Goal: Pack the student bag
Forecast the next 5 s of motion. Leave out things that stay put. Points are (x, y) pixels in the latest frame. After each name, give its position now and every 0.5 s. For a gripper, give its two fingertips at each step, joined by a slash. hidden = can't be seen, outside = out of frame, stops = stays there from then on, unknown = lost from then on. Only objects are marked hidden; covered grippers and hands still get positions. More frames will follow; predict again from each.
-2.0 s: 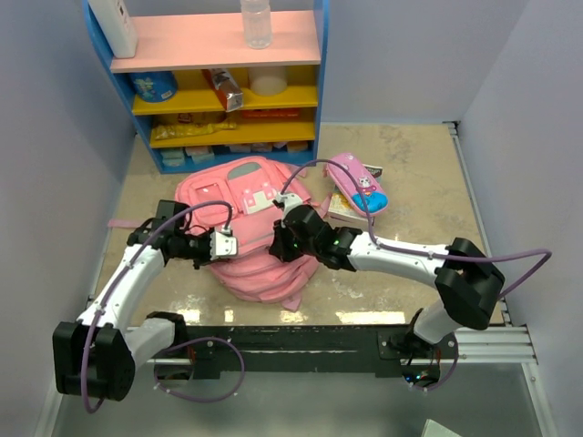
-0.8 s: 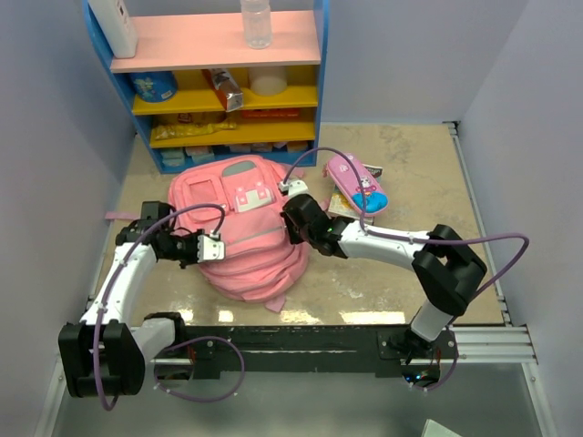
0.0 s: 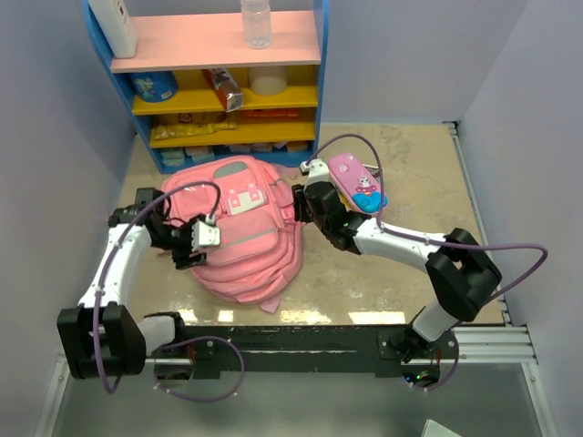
pink backpack: (235, 228) (234, 228) (233, 228) (233, 228) (232, 228) (231, 230) (232, 231) (232, 233) (230, 236) (225, 243) (221, 245)
robot's left gripper: (207, 239)/(207, 263) (261, 235)/(257, 268) (262, 234)/(265, 262) (258, 248)/(258, 248) (254, 246)/(254, 246) (253, 247)/(253, 248) (253, 247)/(253, 248) (253, 249)/(253, 250) (250, 252)/(250, 253) (238, 254)/(238, 254) (234, 255)/(234, 256)
robot's right gripper: (294, 203)/(306, 200) (300, 216)/(312, 214) (296, 219)/(308, 218) (295, 222)/(305, 221) (295, 227)/(300, 227) (282, 232)/(283, 231) (275, 231)/(275, 231) (273, 224)/(281, 222) (286, 222)/(295, 217) (284, 243)/(291, 233) (276, 249)/(281, 239)

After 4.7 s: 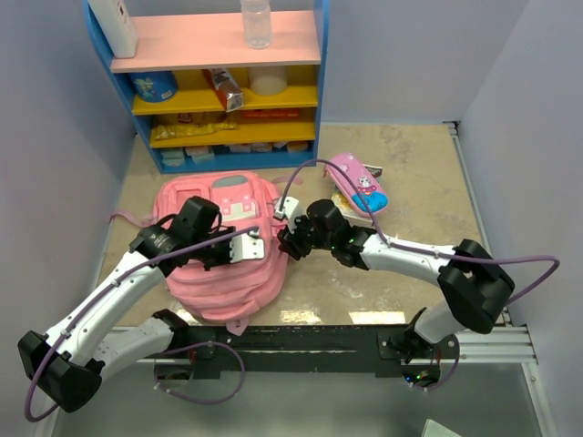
pink backpack: (222, 244) (221, 245) (220, 246) (219, 246) (217, 247) (215, 248) (227, 238) (239, 227) (231, 228) (223, 231) (222, 237)
robot's left gripper: (234, 254)/(234, 255) (233, 256)/(233, 257) (233, 257)/(233, 258) (232, 257)/(232, 258) (231, 258)/(231, 259) (229, 260)/(229, 261) (236, 256)/(236, 257) (239, 242)/(239, 242) (235, 235)/(235, 235) (230, 244)/(230, 245) (227, 253)/(227, 254)
robot's right gripper: (280, 247)/(286, 236) (273, 251)/(278, 241) (274, 245)/(274, 245) (277, 252)/(280, 245) (268, 252)/(272, 245) (264, 249)/(264, 249) (276, 244)/(276, 244) (288, 245)/(288, 245) (291, 259)/(294, 256) (277, 245)/(284, 236) (272, 251)/(277, 242)

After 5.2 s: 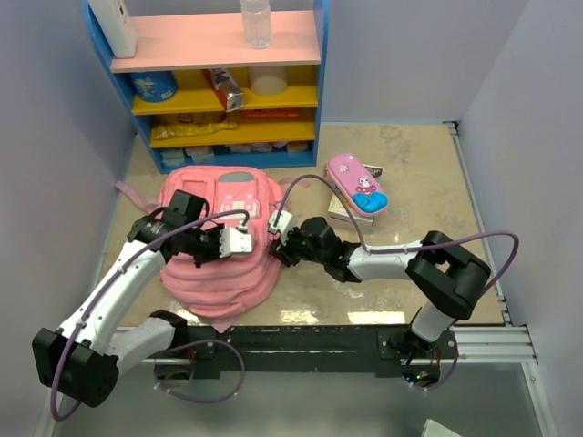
pink backpack: (221, 239) (220, 241) (219, 242) (219, 242) (218, 242) (217, 243) (217, 243) (217, 244) (223, 237) (237, 229) (255, 226)
robot's left gripper: (227, 255)/(227, 256) (225, 259)/(225, 259) (224, 259)/(224, 260) (224, 259)/(224, 260) (224, 259)/(224, 259) (223, 260)/(223, 260) (223, 262)/(223, 262) (223, 260)/(223, 261) (229, 254)/(229, 255) (247, 245)/(247, 246) (275, 233)/(275, 234)
robot's right gripper: (269, 252)/(275, 243) (269, 248)/(269, 248) (269, 254)/(274, 244) (263, 254)/(268, 245) (267, 248)/(267, 248) (267, 253)/(271, 247) (261, 257)/(265, 249) (261, 250)/(262, 250) (269, 256)/(269, 255) (277, 264)/(277, 263) (285, 262)/(285, 261)

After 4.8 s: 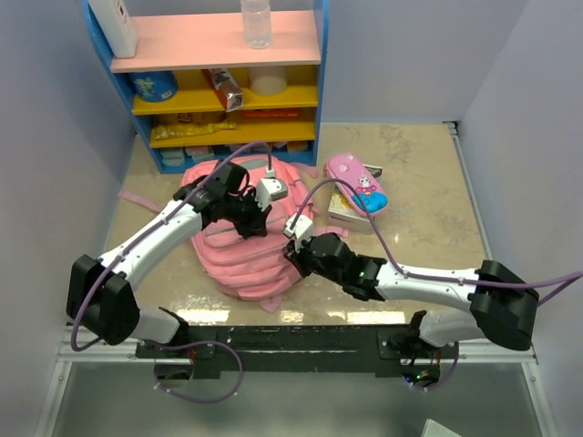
pink backpack: (249, 226) (264, 226) (255, 227) (216, 248) (222, 236) (224, 233) (225, 233) (226, 236) stops
robot's left gripper: (266, 231)/(266, 232) (287, 230)/(288, 230) (267, 211)/(268, 211) (238, 207)/(238, 206) (249, 205)/(249, 204) (254, 200)/(254, 200) (258, 195)/(259, 195) (251, 210)/(251, 211) (250, 214)/(250, 215) stops
robot's right gripper: (284, 256)/(285, 255) (269, 275)/(269, 275) (247, 278)/(247, 278) (253, 282)/(254, 282) (234, 283)/(234, 282) (217, 276)/(217, 276) (217, 293)/(235, 263) (308, 185)/(342, 182) (352, 185)/(383, 190) (360, 192)/(390, 200) (362, 192)/(388, 206)

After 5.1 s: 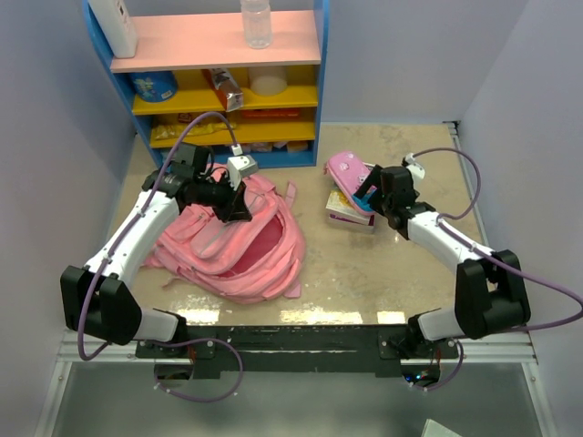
pink and blue pencil case: (355, 183) (346, 197) (337, 212) (328, 226) (324, 230) (301, 242) (268, 245) (239, 231) (236, 233) stops
robot's right gripper: (359, 191)/(384, 207) (363, 195)/(374, 209) (371, 210)/(375, 215) (354, 235)/(359, 239) (351, 236)/(357, 239) (334, 242)/(340, 244) (294, 229)/(302, 231) (251, 227)/(259, 228) (272, 235)/(288, 233) (276, 265)/(276, 265) (261, 249)/(261, 249)

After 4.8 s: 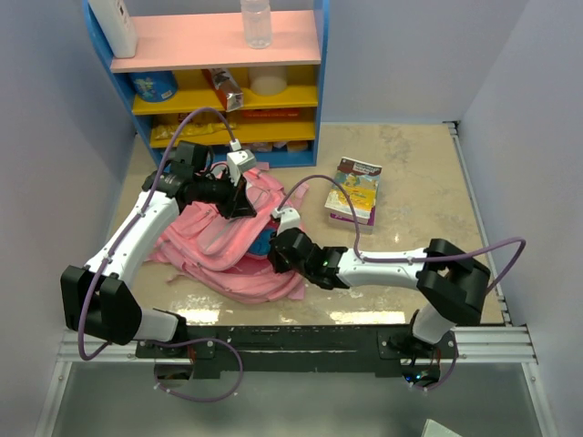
pink backpack: (227, 236) (229, 236) (240, 229) (240, 228) (239, 227) (238, 228) (236, 230) (230, 232) (234, 233) (244, 233) (231, 235)
robot's left gripper: (256, 212)/(256, 212) (259, 210)/(260, 210) (275, 201)/(275, 201) (268, 194)/(268, 194) (268, 194)/(268, 194) (268, 194)/(268, 194) (269, 198)/(270, 198) (271, 211)/(271, 211) (276, 220)/(276, 220) (290, 234)/(291, 235) (268, 238)/(268, 238)
robot's right gripper: (270, 255)/(270, 255) (264, 252)/(270, 248) (239, 277)/(253, 269) (229, 282)/(246, 273) (229, 268)/(239, 264) (232, 265)/(233, 265) (264, 269)/(264, 269) (285, 258)/(286, 258) (292, 252)/(292, 252) (312, 239)/(312, 239) (298, 240)/(299, 240)

